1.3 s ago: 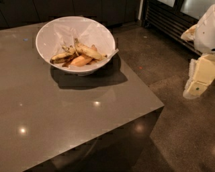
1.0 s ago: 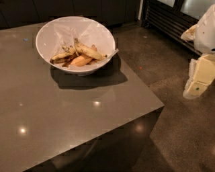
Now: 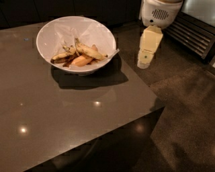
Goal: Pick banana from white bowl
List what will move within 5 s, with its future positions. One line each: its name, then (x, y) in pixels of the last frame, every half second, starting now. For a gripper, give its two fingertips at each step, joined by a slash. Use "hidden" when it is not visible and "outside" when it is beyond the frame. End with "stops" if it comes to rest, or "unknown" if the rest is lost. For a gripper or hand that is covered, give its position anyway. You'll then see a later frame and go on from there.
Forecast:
robot gripper with cream fingers: (142, 67)/(147, 28) (133, 62)/(138, 25) (123, 58)/(130, 22) (101, 50)/(109, 18) (91, 47)/(100, 18) (86, 47)/(98, 23) (84, 48)/(98, 29) (83, 52)/(98, 32) (80, 55)/(95, 36) (80, 57)/(93, 40) (82, 57)/(89, 47)

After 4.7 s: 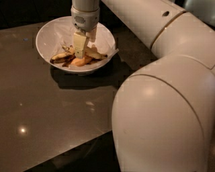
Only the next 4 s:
spotted yellow banana: (89, 51) (89, 51) (90, 49) (90, 46) (90, 42) (94, 42) (99, 43) (105, 52) (117, 75)
robot gripper with cream fingers: (79, 58)/(92, 42) (82, 57)/(89, 47) (83, 55)/(88, 48) (84, 53)/(88, 45) (85, 50)/(89, 42) (89, 51)/(93, 42) (94, 53)/(98, 43) (99, 62)/(104, 51) (111, 87)/(116, 73)

